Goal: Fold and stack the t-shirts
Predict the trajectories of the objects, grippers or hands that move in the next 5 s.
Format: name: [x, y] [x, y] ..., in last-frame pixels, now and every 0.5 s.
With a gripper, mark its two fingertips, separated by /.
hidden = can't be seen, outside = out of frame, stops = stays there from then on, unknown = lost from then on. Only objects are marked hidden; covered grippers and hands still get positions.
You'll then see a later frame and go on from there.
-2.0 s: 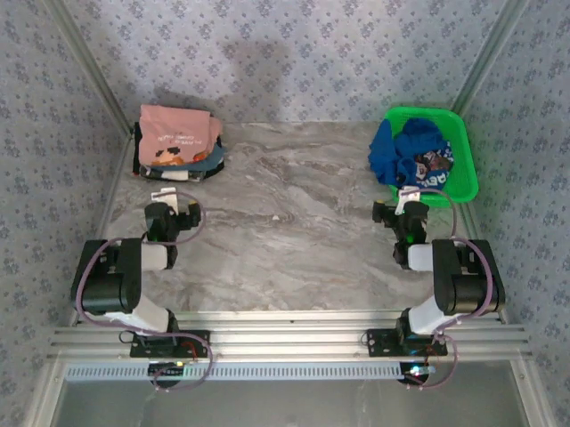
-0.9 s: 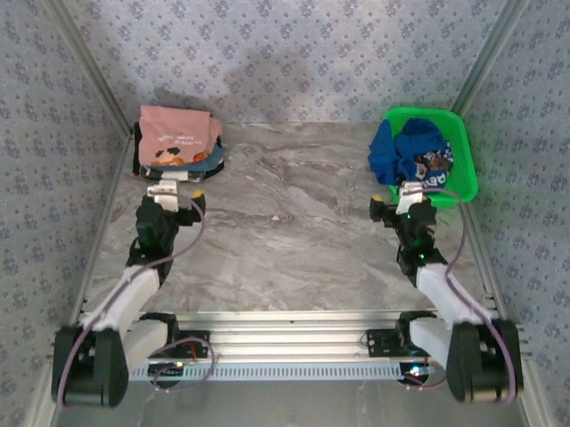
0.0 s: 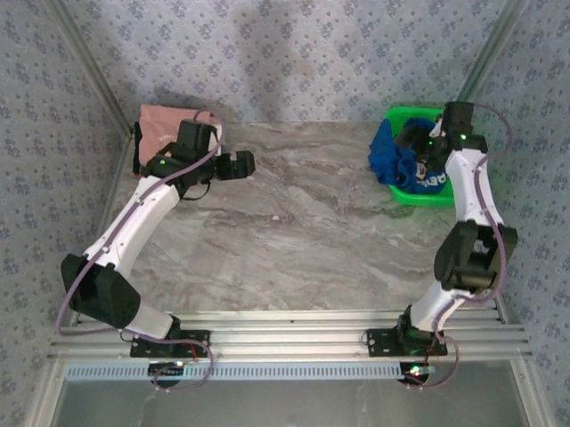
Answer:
blue printed t-shirt: [410, 157] [410, 157] [408, 138] [359, 113] [283, 155] [273, 208] [275, 212] [278, 214] stops
robot's left gripper: [218, 167]/[249, 163] [216, 184]/[247, 179] [206, 184]/[237, 177] [205, 163]/[233, 153] [167, 141]/[193, 125] [184, 194]/[209, 180] [197, 264]/[216, 244] [200, 258]/[213, 239] [203, 256]/[211, 241] stops
robot's right gripper: [402, 143]/[423, 159] [404, 160]/[415, 177] [407, 141]/[407, 141] outside [312, 47]/[312, 48] [331, 155]/[331, 156] [342, 175]/[343, 176] [346, 184]/[349, 186] [351, 188]/[354, 190] [353, 199]/[357, 201] [353, 199]/[357, 201]

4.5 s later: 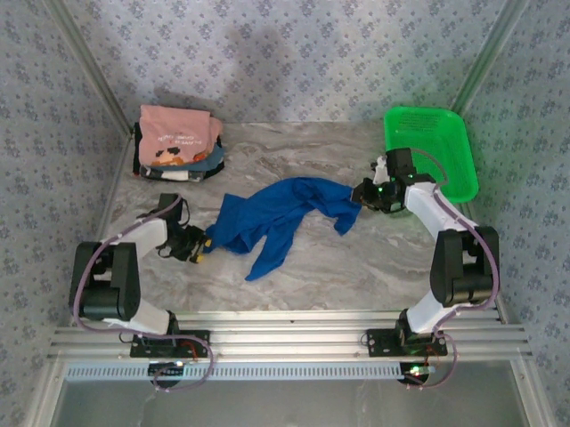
blue printed t-shirt: [279, 216] [280, 216] [281, 215] [276, 209] [270, 203] [277, 211] [283, 213] [285, 214] [286, 216] [286, 218] [283, 220]
robot's left gripper: [204, 256]/[209, 247] [205, 253]/[209, 245] [216, 229]/[216, 229] [201, 158]/[201, 158] [211, 146]/[211, 146] [249, 177]/[249, 177] [296, 182]/[296, 182] [307, 219]/[312, 214] [272, 227]/[286, 214] [284, 231]/[290, 228] [272, 235]/[274, 234]
robot's right gripper: [353, 199]/[357, 201] [353, 199]/[357, 201] [353, 198]/[365, 204] [342, 176]/[365, 186] [280, 181]/[301, 179] [275, 175]/[295, 173] [322, 185]/[341, 195] [345, 196]/[364, 210] [325, 215]/[344, 229] [330, 230]/[344, 249] [329, 226]/[337, 246]

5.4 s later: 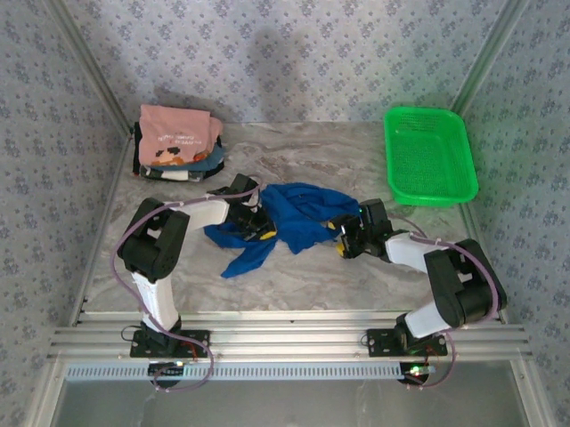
blue printed t-shirt: [282, 220] [282, 220] [285, 220] [291, 219] [296, 219] [297, 219] [299, 216] [277, 193] [278, 200] [286, 215] [293, 227]
robot's left gripper: [273, 235]/[274, 234] [273, 235]/[274, 234] [271, 235]/[274, 232] [233, 209]/[248, 194] [220, 242]/[233, 224] [230, 244]/[241, 231] [241, 221]/[241, 221] [208, 157]/[208, 157] [226, 214]/[226, 214] [226, 271]/[236, 261] [220, 273]/[230, 260]
robot's right gripper: [330, 226]/[336, 245] [328, 227]/[332, 242] [327, 225]/[327, 226] [344, 201]/[344, 201] [355, 191]/[356, 192] [354, 192]/[355, 192] [355, 192]/[356, 192] [381, 141]/[382, 141] [391, 168]/[391, 168] [397, 195]/[398, 196] [396, 202]/[397, 203]

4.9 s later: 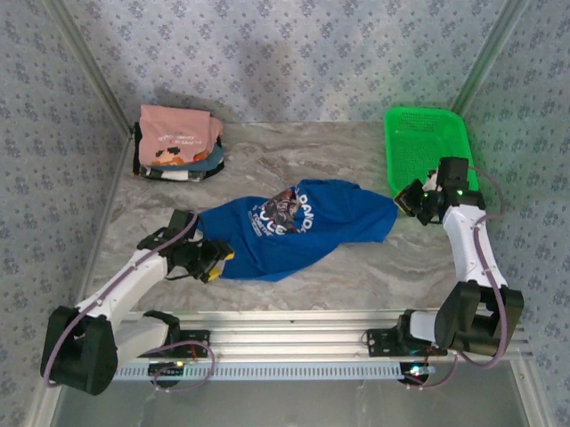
blue printed t-shirt: [293, 227] [293, 227] [292, 227] [294, 223] [283, 195] [269, 162] [274, 149] [280, 136] [288, 157] [288, 190] [270, 225]
robot's left gripper: [220, 271]/[231, 256] [218, 284]/[229, 271] [224, 278]/[231, 267] [227, 273]/[227, 273] [195, 177]/[195, 177] [136, 64]/[136, 64] [99, 33]/[99, 33] [65, 39]/[65, 39] [53, 60]/[53, 60] [126, 112]/[126, 112] [163, 161]/[163, 161]
robot's right gripper: [397, 201]/[397, 202] [396, 203]/[396, 203] [393, 203]/[393, 203] [392, 201]/[392, 201] [396, 142]/[396, 143] [431, 51]/[431, 51] outside outside [508, 1]/[508, 2] [425, 49]/[425, 50] [361, 123]/[361, 123]

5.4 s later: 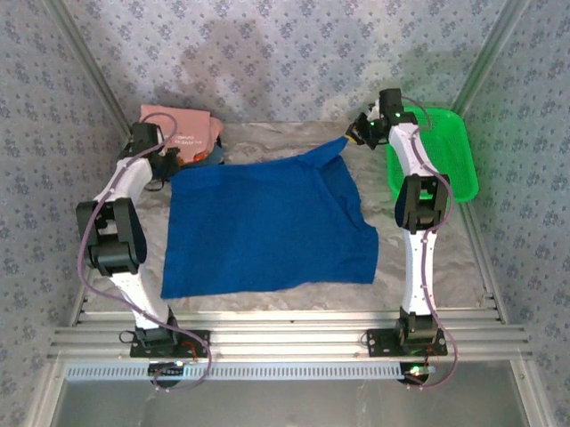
blue printed t-shirt: [270, 223] [270, 228] [270, 233] [271, 238] [271, 239] stops
robot's left gripper: [170, 169]/[170, 169] [165, 172]/[165, 172] [169, 198]/[169, 198] [166, 215]/[166, 215] [167, 221]/[167, 221] [169, 230]/[169, 230] [167, 232]/[167, 232] [163, 236]/[169, 231] [146, 196]/[160, 183] [178, 194]/[189, 186] [184, 203]/[193, 196]
robot's right gripper: [347, 135]/[347, 135] [349, 141]/[350, 142] [349, 166]/[349, 166] [352, 178]/[352, 178] [348, 191]/[348, 191] [351, 212]/[351, 213] [351, 230]/[351, 230] [348, 237]/[353, 242] [336, 173]/[353, 183] [335, 175]/[348, 180] [336, 180]/[346, 184]

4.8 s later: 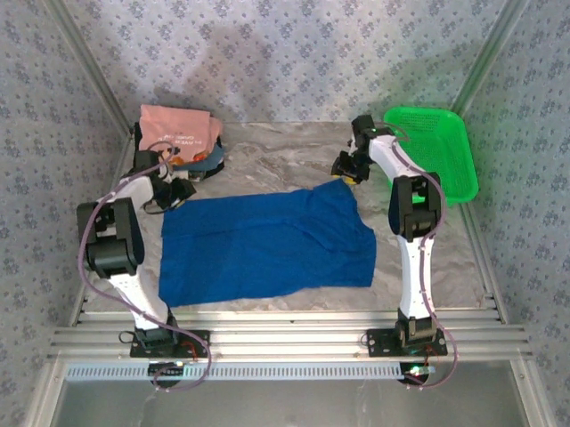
blue printed t-shirt: [269, 244] [268, 239] [267, 234] [266, 230] stops
robot's left gripper: [184, 201]/[193, 193] [185, 205]/[193, 199] [180, 206]/[186, 201] [178, 198]/[186, 190] [150, 188]/[166, 170] [169, 276]/[185, 256] [171, 296]/[186, 277] [171, 289]/[182, 272] [169, 291]/[179, 273] [166, 299]/[176, 281] [165, 302]/[174, 283]
robot's right gripper: [335, 176]/[346, 180] [340, 181]/[340, 181] [354, 181]/[354, 182] [352, 164]/[354, 166] [352, 164]/[371, 175] [349, 237]/[368, 249] [348, 245]/[366, 256] stops

